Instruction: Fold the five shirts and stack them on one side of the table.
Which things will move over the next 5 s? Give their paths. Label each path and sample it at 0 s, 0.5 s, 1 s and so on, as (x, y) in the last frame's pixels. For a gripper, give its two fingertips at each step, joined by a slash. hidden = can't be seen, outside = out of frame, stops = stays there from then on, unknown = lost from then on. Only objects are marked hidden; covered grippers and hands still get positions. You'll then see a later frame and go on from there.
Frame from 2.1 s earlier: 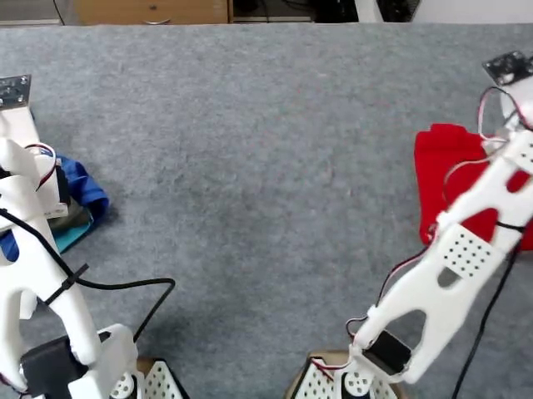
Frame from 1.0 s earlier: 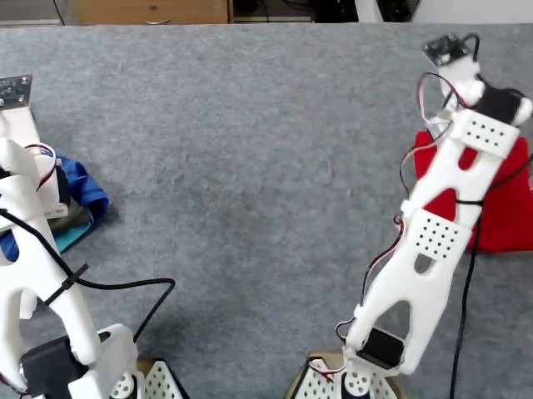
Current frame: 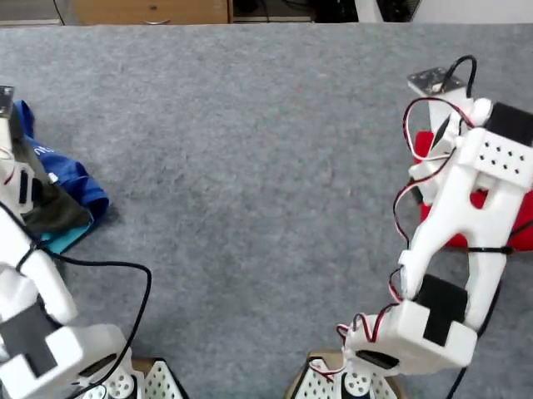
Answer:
dark olive T-shirt: (21, 190) (23, 186) (32, 152) (134, 152) (180, 174) (186, 182) (192, 191) (197, 198) (197, 198) (207, 191) (233, 175)
left gripper: (25, 185)/(20, 190) (27, 162)/(22, 165) (93, 78)/(86, 79) (265, 132)/(259, 129) (282, 209)/(278, 204) (190, 216)/(182, 220) (97, 224)/(85, 237) (24, 231)/(9, 250) (25, 232)/(10, 251) (30, 227)/(14, 245) (42, 216)/(25, 231)
right gripper: (418, 170)/(435, 179) (411, 192)/(427, 200) (409, 199)/(426, 207) (403, 210)/(420, 218) (391, 211)/(408, 217) (336, 203)/(354, 202) (281, 195)/(300, 187) (233, 186)/(253, 174) (212, 178)/(232, 165) (231, 164)/(243, 156) (295, 136)/(304, 132)

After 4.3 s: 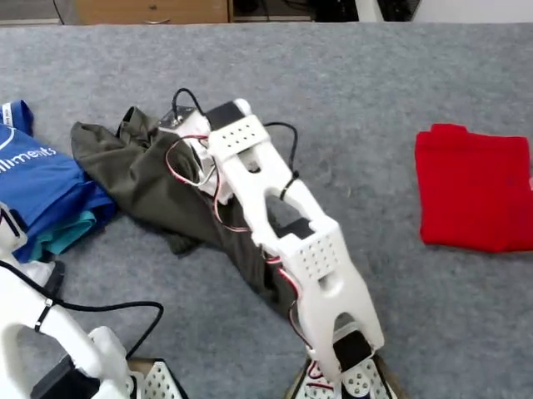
dark olive T-shirt: (197, 198) (223, 182) (248, 165) (267, 155) (276, 154) (285, 153) stops
left gripper: (25, 232)/(10, 251) (37, 220)/(21, 237) (49, 209)/(31, 222) (77, 205)/(57, 213) (127, 212)/(106, 211) (177, 220)/(155, 209) (197, 230)/(176, 213) (197, 242)/(179, 220) (192, 229)/(180, 213) (190, 223)/(182, 212) (188, 216)/(184, 211)
right gripper: (205, 175)/(219, 165) (269, 147)/(280, 142) (333, 120)/(341, 118) (378, 105)/(386, 107) (394, 111)/(406, 115) (410, 117)/(427, 122) (429, 134)/(447, 142) (451, 160)/(467, 170) (452, 158)/(469, 168) (451, 161)/(468, 171) (450, 164)/(466, 174)

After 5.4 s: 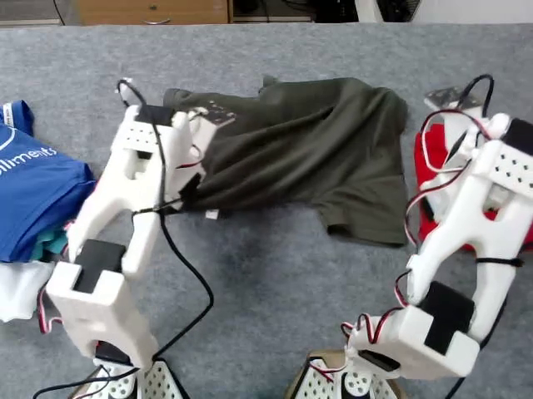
dark olive T-shirt: (286, 150) (270, 160) (270, 160) (269, 161) (267, 162) (267, 162) (267, 162) (267, 151) (267, 132) (267, 114) (266, 123)
left gripper: (183, 200)/(178, 196) (142, 221)/(137, 217) (142, 221)/(137, 217) (141, 223)/(136, 219) (139, 226)/(134, 222) (139, 226)/(134, 222) (139, 226)/(134, 222) (133, 194)/(127, 190) (122, 140)/(116, 138) (111, 86)/(104, 85) (72, 42)/(65, 43)
right gripper: (433, 195)/(451, 204) (367, 219)/(387, 219) (351, 235)/(374, 233) (351, 238)/(373, 236) (352, 240)/(374, 236) (351, 239)/(373, 236) (357, 240)/(369, 237) (372, 211)/(378, 209) (389, 163)/(396, 161) (407, 115)/(414, 114) (484, 20)/(496, 20)

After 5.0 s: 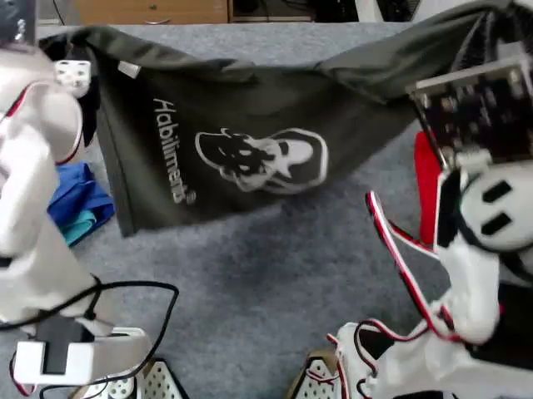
dark olive T-shirt: (266, 125) (311, 160) (306, 170) (288, 195) (281, 197) (280, 185) (279, 174) (274, 160) (272, 169) (276, 194) (278, 205)
left gripper: (68, 39)/(61, 41) (67, 78)/(60, 81) (58, 106)/(51, 105) (33, 105)/(24, 104) (53, 97)/(45, 96) (99, 87)/(92, 84) (144, 78)/(139, 73) (150, 58)/(144, 53) (151, 88)/(146, 83) (150, 166)/(145, 162) (151, 206)/(146, 202)
right gripper: (491, 12)/(504, 12) (527, 27)/(529, 34) (531, 54)/(531, 63) (530, 118)/(531, 125) (498, 119)/(501, 123) (450, 84)/(455, 87) (403, 50)/(408, 51) (380, 24)/(386, 24) (378, 49)/(385, 49) (381, 134)/(387, 134) (379, 208)/(385, 208)

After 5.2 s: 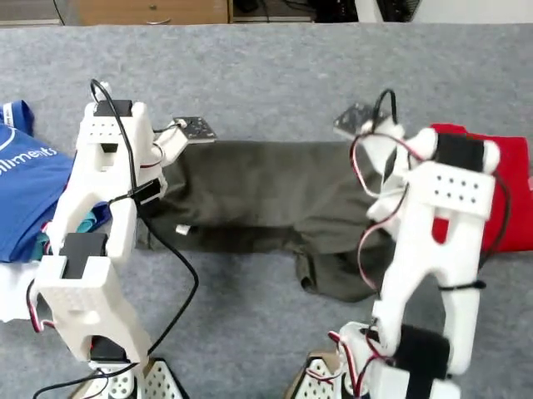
left gripper: (152, 213)/(147, 209) (152, 220)/(146, 214) (149, 234)/(133, 217) (150, 204)/(134, 189) (196, 196)/(180, 183) (287, 244)/(275, 227) (321, 298)/(319, 274) (336, 306)/(335, 278) (340, 288)/(338, 268) (342, 274)/(341, 260) (343, 269)/(342, 258)
right gripper: (377, 229)/(383, 229) (372, 253)/(378, 254) (375, 262)/(391, 265) (400, 238)/(417, 245) (427, 232)/(444, 242) (442, 251)/(460, 263) (440, 264)/(458, 275) stops

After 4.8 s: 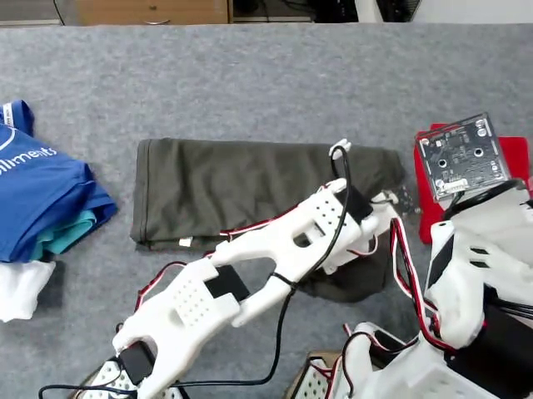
left gripper: (343, 268)/(342, 259) (343, 272)/(342, 257) (344, 258)/(343, 246) (346, 244)/(343, 235) (343, 229)/(340, 223) (329, 213)/(325, 207) (321, 202)/(317, 197) (300, 182)/(294, 178) (270, 145)/(253, 140) (218, 114)/(197, 112) (178, 122)/(156, 121)
right gripper: (440, 263)/(458, 273) (440, 263)/(458, 273) (440, 261)/(458, 271) (440, 259)/(458, 269) (440, 257)/(458, 268) (440, 257)/(458, 268) (440, 256)/(458, 267) (438, 252)/(456, 263) (424, 241)/(442, 251) (372, 229)/(393, 231) (337, 204)/(359, 202)

